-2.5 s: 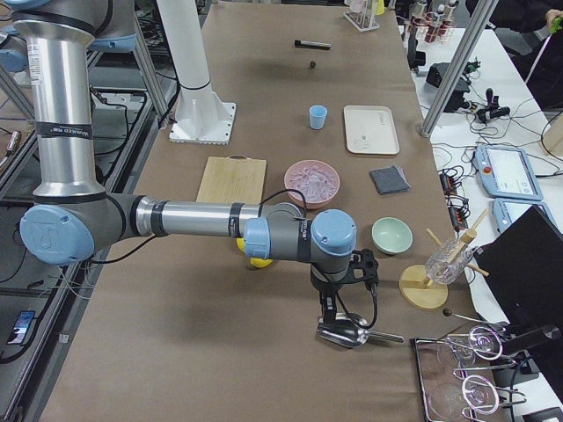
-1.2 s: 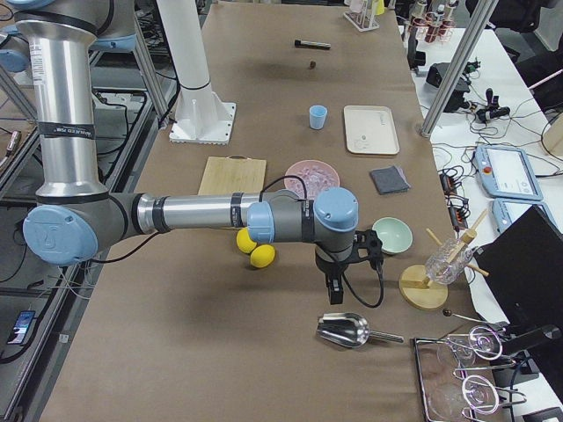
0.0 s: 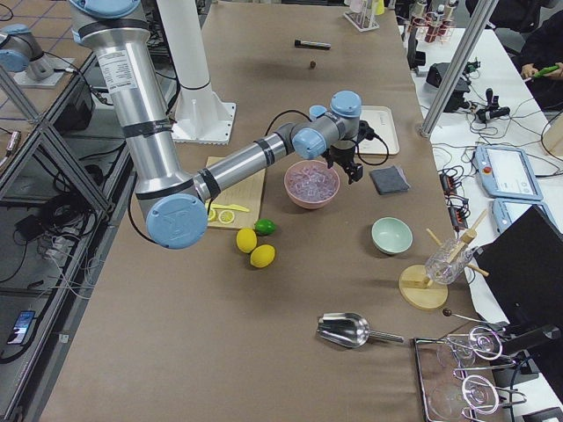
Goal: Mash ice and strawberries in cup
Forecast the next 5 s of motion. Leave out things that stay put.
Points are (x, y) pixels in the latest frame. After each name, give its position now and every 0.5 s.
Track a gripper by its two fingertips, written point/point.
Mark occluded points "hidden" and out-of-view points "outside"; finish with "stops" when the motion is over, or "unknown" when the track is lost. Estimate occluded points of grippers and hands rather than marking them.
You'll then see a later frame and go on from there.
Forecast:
clear ice cube: (318, 183) (318, 183) (318, 183) (318, 183) (318, 183) (318, 183) (320, 180) (323, 177) (325, 168) (321, 142) (318, 117)
robot's right gripper: (331, 169)/(351, 183) (319, 163)/(338, 174) (315, 172)/(331, 181) (313, 180)/(324, 186) (314, 181)/(321, 185) (315, 180)/(320, 183) (315, 183)/(319, 187) (317, 180)/(321, 184) (325, 166)/(328, 170) (323, 142)/(325, 146) (318, 114)/(319, 117)

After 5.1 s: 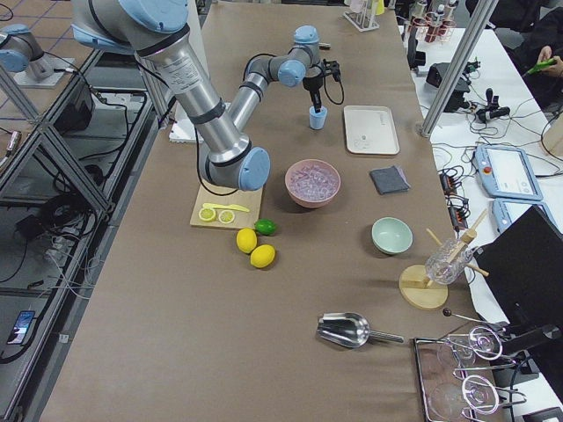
robot's right gripper: (317, 110)/(318, 114) (312, 101)/(313, 105) (314, 102)/(314, 106) (316, 107)/(317, 110) (315, 104)/(316, 113) (312, 116)/(317, 127) (312, 140)/(317, 152) (306, 162)/(310, 174) (305, 175)/(308, 186) (304, 179)/(306, 189) (300, 179)/(303, 187)

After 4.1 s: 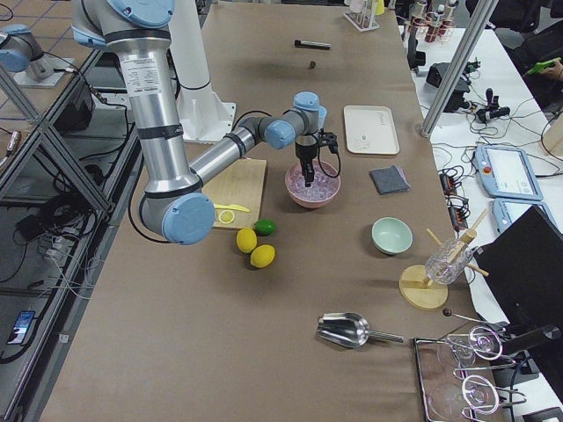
robot's right gripper: (305, 176)/(308, 187) (303, 179)/(305, 188) (300, 180)/(303, 187) (301, 181)/(302, 187) (303, 181)/(304, 184) (305, 179)/(307, 182) (305, 183)/(307, 187) (308, 178)/(310, 182) (313, 171)/(314, 175) (311, 172)/(313, 178) (312, 172)/(318, 181)

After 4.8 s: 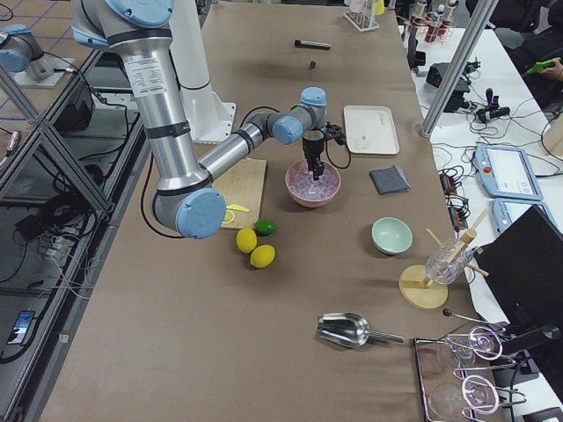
clear ice cube: (318, 180) (318, 180) (318, 180) (318, 180) (318, 180) (318, 180) (319, 178) (320, 175) (320, 162) (319, 141) (318, 121)
robot's right gripper: (311, 171)/(316, 180) (314, 171)/(322, 180) (315, 174)/(323, 181) (316, 176)/(321, 180) (316, 177)/(320, 181) (315, 177)/(321, 183) (315, 179)/(320, 184) (317, 177)/(321, 180) (321, 165)/(324, 168) (320, 139)/(322, 143) (318, 117)/(320, 121)

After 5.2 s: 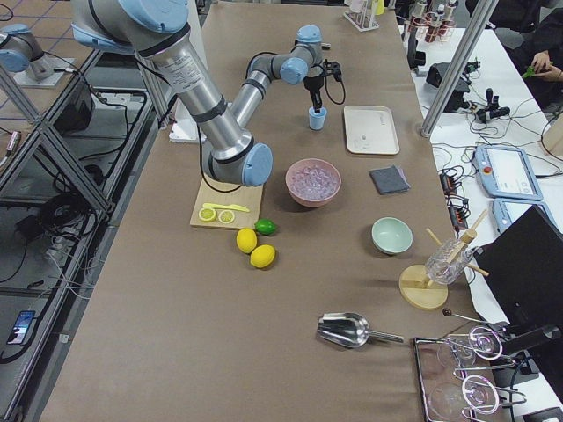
robot's right gripper: (316, 109)/(317, 113) (314, 102)/(315, 105) (315, 104)/(316, 107) (316, 103)/(318, 108) (318, 105)/(321, 114) (318, 130)/(324, 140) (312, 153)/(319, 164) (311, 172)/(316, 182) (309, 175)/(314, 182) (308, 180)/(314, 185) (308, 186)/(315, 190)

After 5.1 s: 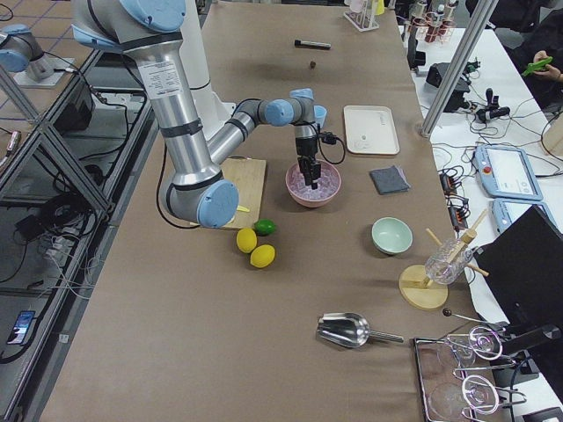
clear ice cube: (311, 189) (311, 189) (311, 189) (313, 186) (317, 179) (322, 155) (319, 130) (314, 110) (313, 104) (316, 109) (319, 113)
robot's right gripper: (309, 186)/(315, 190) (309, 188)/(314, 191) (309, 190)/(313, 192) (311, 188)/(314, 190) (316, 180)/(319, 182) (321, 151)/(324, 153) (322, 126)/(324, 130) (311, 102)/(311, 106) (314, 97)/(314, 101) (321, 104)/(321, 107) (320, 106)/(321, 112)

